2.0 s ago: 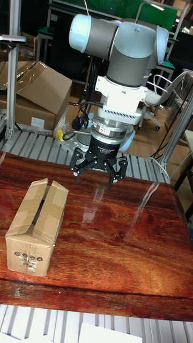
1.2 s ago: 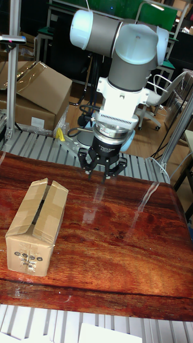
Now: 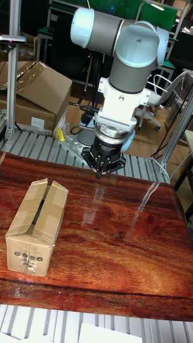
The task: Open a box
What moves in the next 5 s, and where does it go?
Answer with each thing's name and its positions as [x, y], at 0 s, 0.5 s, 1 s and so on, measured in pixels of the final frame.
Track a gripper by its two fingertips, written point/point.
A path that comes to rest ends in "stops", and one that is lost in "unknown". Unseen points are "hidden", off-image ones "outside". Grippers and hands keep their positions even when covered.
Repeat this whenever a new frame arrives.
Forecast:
black two-finger gripper: [96, 178]/[99, 179] [96, 178]/[99, 179] [96, 178]/[99, 179] [95, 178]/[97, 178] [93, 177]/[95, 178] [85, 174]/[87, 175] [75, 172]/[77, 173] [72, 173]/[74, 173] [70, 175]/[73, 176] [71, 178]/[73, 178] [68, 180]/[70, 180]

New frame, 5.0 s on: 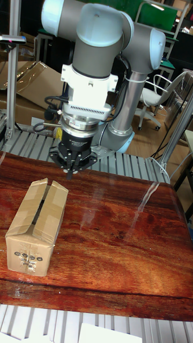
black two-finger gripper: [68, 180]/[70, 180] [67, 181]/[70, 181] [67, 182]/[70, 183] [68, 186]/[71, 186] [63, 191]/[66, 192] [56, 198]/[58, 198] [45, 208]/[48, 208] [41, 207]/[43, 207] [35, 205]/[38, 205] [31, 204]/[34, 204] [22, 201]/[24, 201]

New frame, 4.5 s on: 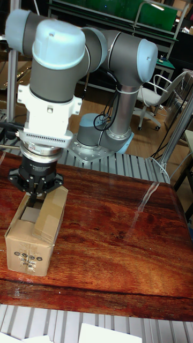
black two-finger gripper: [31, 204]/[34, 204] [22, 201]/[24, 201] [12, 198]/[15, 199] [11, 201]/[14, 201] [11, 207]/[14, 207] [14, 210]/[17, 210] [18, 206]/[21, 206] [23, 202]/[25, 202] [30, 203]/[33, 203] [40, 208]/[43, 208] [49, 213]/[52, 213]

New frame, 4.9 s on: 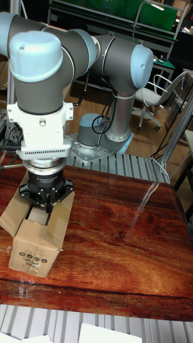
black two-finger gripper: [48, 212]/[51, 212] [54, 217]/[57, 217] [60, 221]/[63, 221] [66, 225]/[69, 225] [64, 230]/[67, 230] [63, 224]/[66, 225] [57, 214]/[60, 214] [42, 209]/[45, 209] [36, 211]/[38, 212] [35, 222]/[38, 223] [37, 223]/[40, 223]

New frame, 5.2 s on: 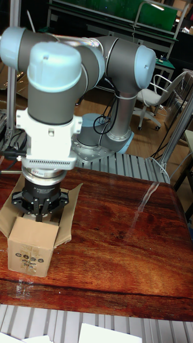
black two-finger gripper: [37, 223]/[40, 224] [40, 221]/[43, 222] [42, 220]/[45, 220] [41, 222]/[44, 222] [40, 226]/[43, 227] [40, 233]/[43, 234] [40, 241]/[43, 241] [42, 236]/[46, 236] [44, 231]/[48, 231] [45, 226]/[48, 226] [44, 220]/[47, 220]

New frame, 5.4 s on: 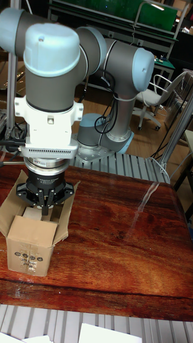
black two-finger gripper: [43, 215]/[46, 215] [43, 216]/[46, 216] [42, 221]/[45, 221] [41, 224]/[44, 224] [40, 226]/[43, 226] [38, 230]/[41, 230] [36, 236]/[40, 236] [34, 244]/[38, 244] [36, 249]/[39, 250] [37, 255]/[40, 255] [38, 258]/[41, 258]

